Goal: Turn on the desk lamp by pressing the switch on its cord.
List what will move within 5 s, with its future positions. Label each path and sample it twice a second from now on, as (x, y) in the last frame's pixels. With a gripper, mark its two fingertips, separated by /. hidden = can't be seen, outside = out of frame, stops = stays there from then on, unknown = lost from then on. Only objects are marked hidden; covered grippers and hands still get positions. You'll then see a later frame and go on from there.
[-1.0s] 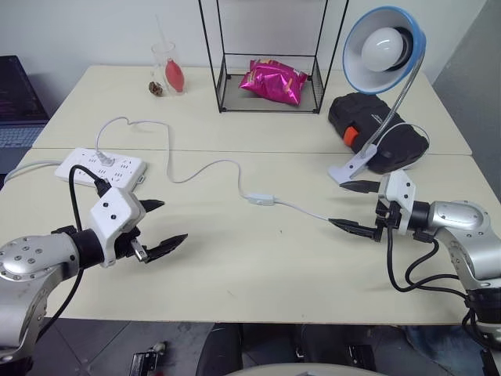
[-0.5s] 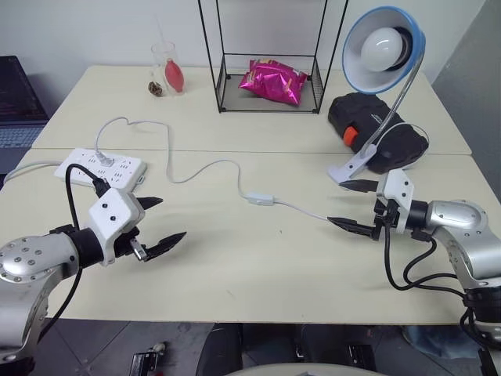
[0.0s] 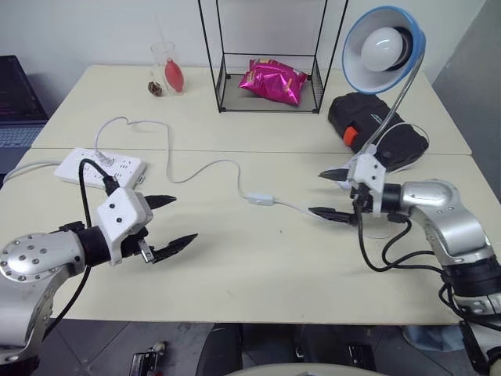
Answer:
white inline cord switch: (261, 199) (259, 200) (257, 200) (254, 201) (249, 202) (244, 203) (242, 206) (243, 205) (245, 206) (244, 202) (240, 194)
left gripper: (177, 198)/(198, 233) (189, 198)/(207, 236) (190, 197)/(208, 236) (201, 195)/(217, 233) (216, 189)/(230, 227) (232, 183)/(243, 221) (236, 181)/(245, 219) (241, 193)/(244, 214) (243, 201)/(245, 214) (236, 204)/(238, 219) (223, 205)/(227, 226)
right gripper: (318, 175)/(308, 208) (281, 184)/(274, 214) (268, 192)/(264, 210) (263, 196)/(260, 208) (259, 198)/(256, 209) (254, 200)/(252, 210) (253, 202)/(251, 213) (253, 202)/(252, 212) (255, 202)/(254, 212) (253, 198)/(252, 208) (250, 191)/(248, 200)

